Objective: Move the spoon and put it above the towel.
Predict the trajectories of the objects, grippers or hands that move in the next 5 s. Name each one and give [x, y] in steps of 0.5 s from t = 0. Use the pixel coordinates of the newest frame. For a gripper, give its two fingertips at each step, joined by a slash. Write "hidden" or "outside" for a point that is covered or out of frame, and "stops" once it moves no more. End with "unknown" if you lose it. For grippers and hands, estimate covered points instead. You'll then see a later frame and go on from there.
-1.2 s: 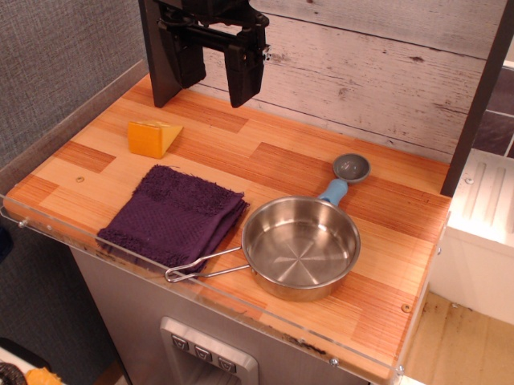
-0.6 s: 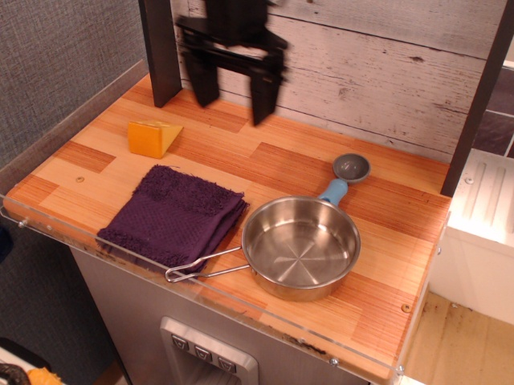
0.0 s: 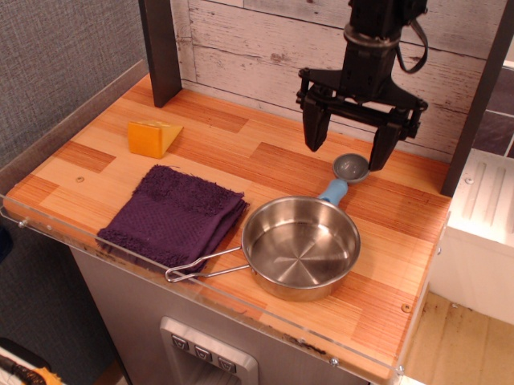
gray spoon with blue handle: [341, 183] [341, 183] [341, 183] [343, 184] [349, 179] [312, 152] [243, 115] [225, 136] [228, 142] stops
black robot gripper: [313, 150]/[374, 170] [305, 167]/[362, 189] [303, 186]/[356, 210] [310, 200]/[348, 218] [323, 197]/[347, 209] [288, 166]/[312, 177] [219, 129]/[242, 139] [200, 151]/[221, 160] [200, 152]/[229, 166] [192, 106]/[235, 128] [177, 71]/[226, 95]

